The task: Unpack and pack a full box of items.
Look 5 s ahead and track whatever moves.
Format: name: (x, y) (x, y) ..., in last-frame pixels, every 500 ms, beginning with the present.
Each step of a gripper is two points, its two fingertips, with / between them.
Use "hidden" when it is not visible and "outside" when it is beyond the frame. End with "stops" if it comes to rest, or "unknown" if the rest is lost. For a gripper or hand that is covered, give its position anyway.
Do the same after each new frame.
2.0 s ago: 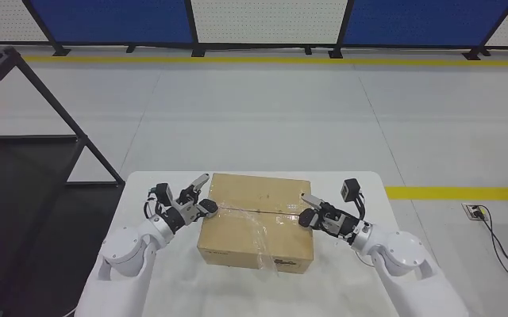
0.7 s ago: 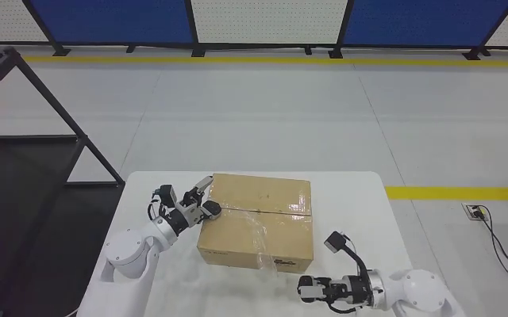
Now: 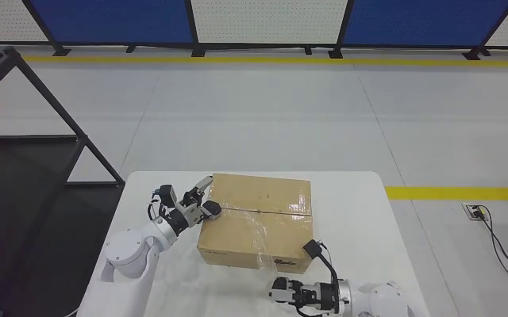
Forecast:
clear packing tape strip: (253, 228) (253, 227) (252, 226) (252, 224) (255, 219) (258, 218) (258, 223) (259, 226) (259, 225) (259, 224) (258, 221)
robot's right gripper: (272, 295)/(274, 288) (265, 288)/(265, 281) (261, 283)/(259, 274) (269, 270)/(258, 267) (280, 254)/(263, 252) (292, 245)/(273, 241) (290, 270)/(278, 258) (286, 291)/(282, 283) (284, 298)/(279, 289) (285, 283)/(275, 275) (285, 257)/(270, 253)

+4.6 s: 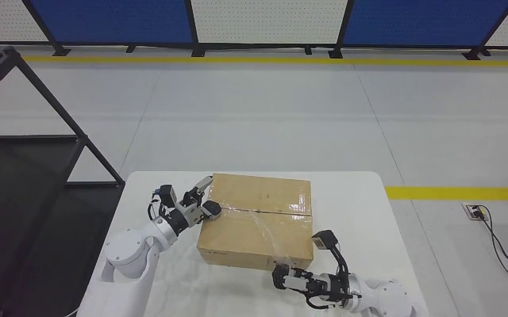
clear packing tape strip: (259, 224) (258, 220) (258, 216) stops
robot's left gripper: (217, 208)/(210, 176) (217, 208)/(210, 176) (217, 208)/(210, 176) (217, 208)/(210, 176) (217, 208)/(210, 176) (217, 208)/(210, 176) (217, 208)/(209, 176) (216, 206)/(206, 173) (216, 203)/(205, 171) (216, 203)/(204, 171) (214, 203)/(200, 170)
robot's right gripper: (286, 281)/(273, 273) (285, 249)/(271, 247) (295, 230)/(279, 230) (298, 217)/(287, 220) (304, 210)/(292, 214) (309, 186)/(298, 198) (288, 195)/(283, 205) (270, 188)/(272, 206) (253, 192)/(258, 214) (227, 185)/(240, 209) (227, 181)/(240, 207)

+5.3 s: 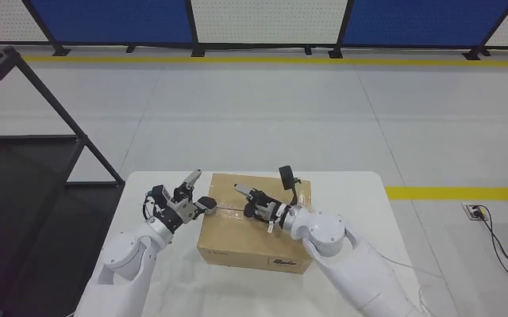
robot's left gripper: (212, 202)/(197, 169) (213, 202)/(199, 169) (203, 198)/(183, 166) (193, 196)/(169, 165) (191, 195)/(166, 165) (185, 195)/(157, 166) (176, 192)/(141, 165) (165, 192)/(121, 168) (135, 186)/(80, 172) (125, 187)/(67, 176) (125, 187)/(67, 176)
robot's right gripper: (236, 182)/(248, 208) (264, 180)/(270, 206) (289, 180)/(289, 207) (312, 180)/(306, 208) (336, 182)/(323, 209) (327, 184)/(316, 212) (311, 178)/(302, 203) (276, 180)/(276, 205) (207, 192)/(223, 216) (199, 177)/(214, 206) (211, 174)/(224, 202)

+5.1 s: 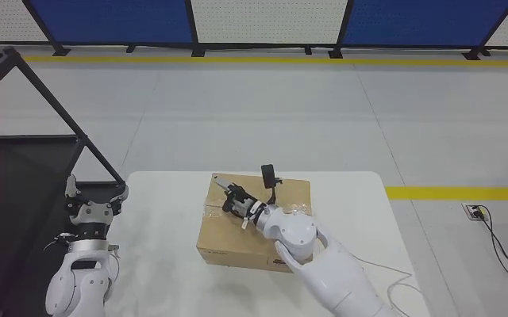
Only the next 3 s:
robot's right gripper: (216, 175)/(227, 203) (256, 174)/(260, 203) (294, 177)/(291, 206) (328, 181)/(317, 210) (312, 179)/(301, 206) (303, 175)/(293, 204) unknown

